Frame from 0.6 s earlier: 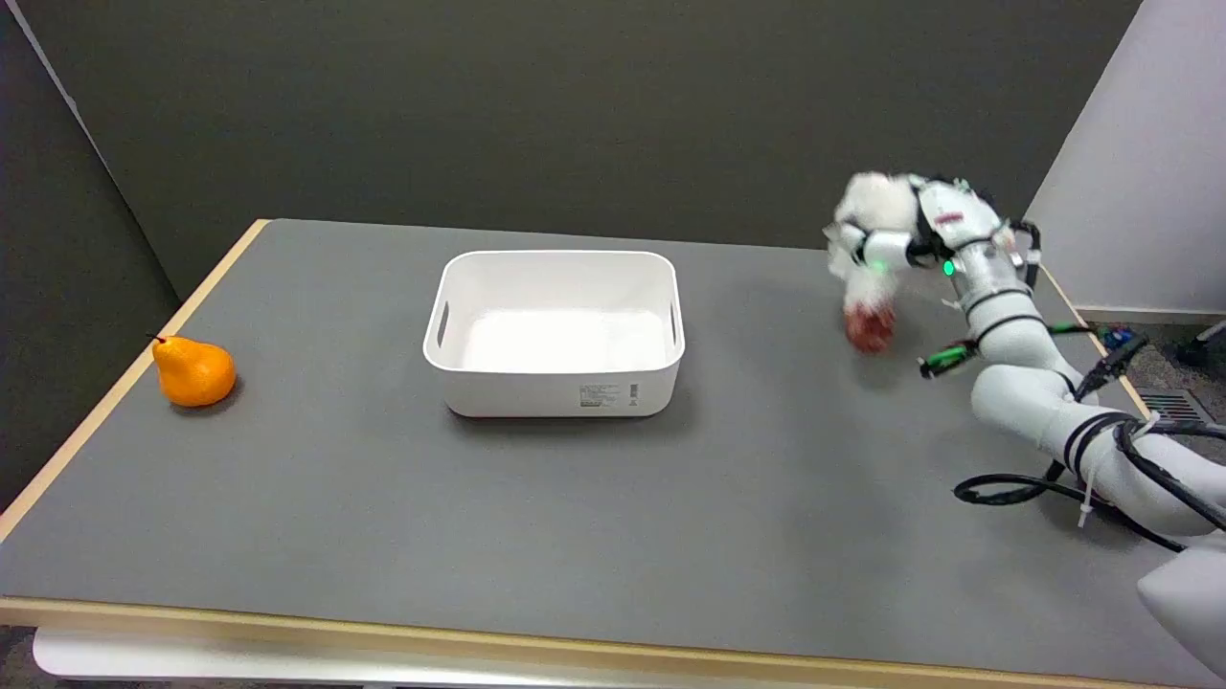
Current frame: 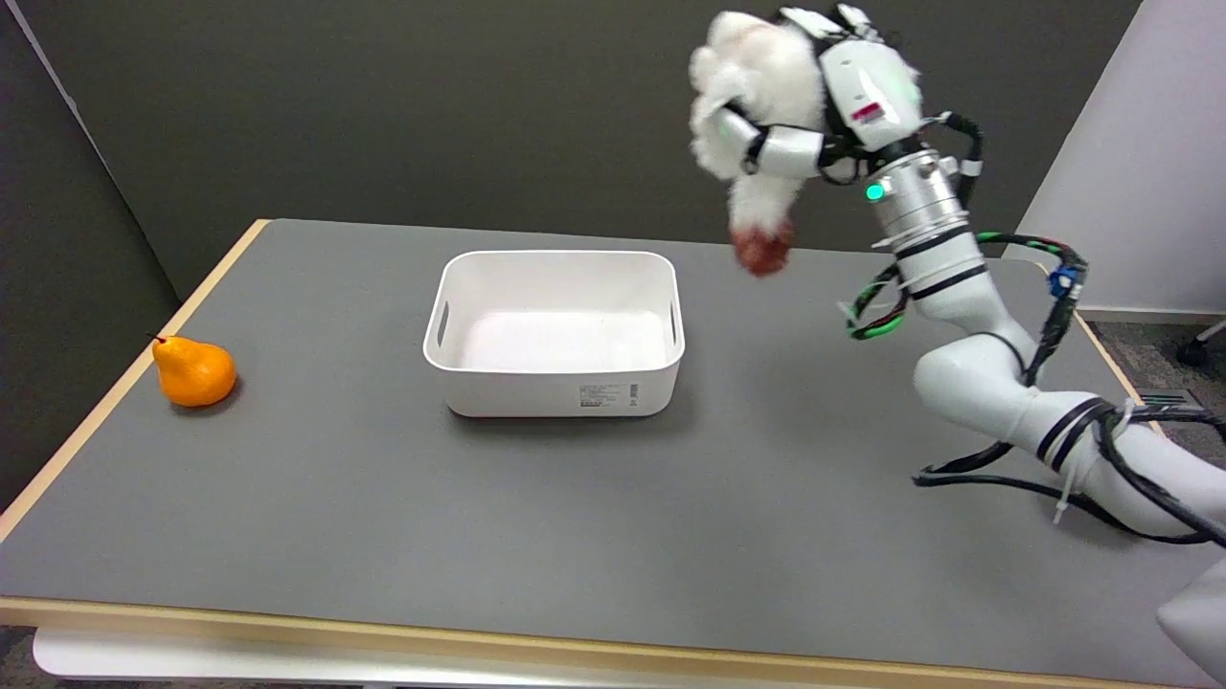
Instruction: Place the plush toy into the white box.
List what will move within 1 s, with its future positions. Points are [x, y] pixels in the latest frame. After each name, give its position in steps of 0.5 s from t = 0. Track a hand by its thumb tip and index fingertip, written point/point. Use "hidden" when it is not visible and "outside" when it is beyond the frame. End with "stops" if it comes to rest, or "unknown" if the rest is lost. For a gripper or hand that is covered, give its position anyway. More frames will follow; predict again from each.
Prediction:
white plush toy with reddish-brown tail: [760, 123] [637, 188] [559, 248]
white five-fingered robot hand: [720, 117]/[762, 25] [595, 183]/[628, 95] [522, 235]/[540, 163]

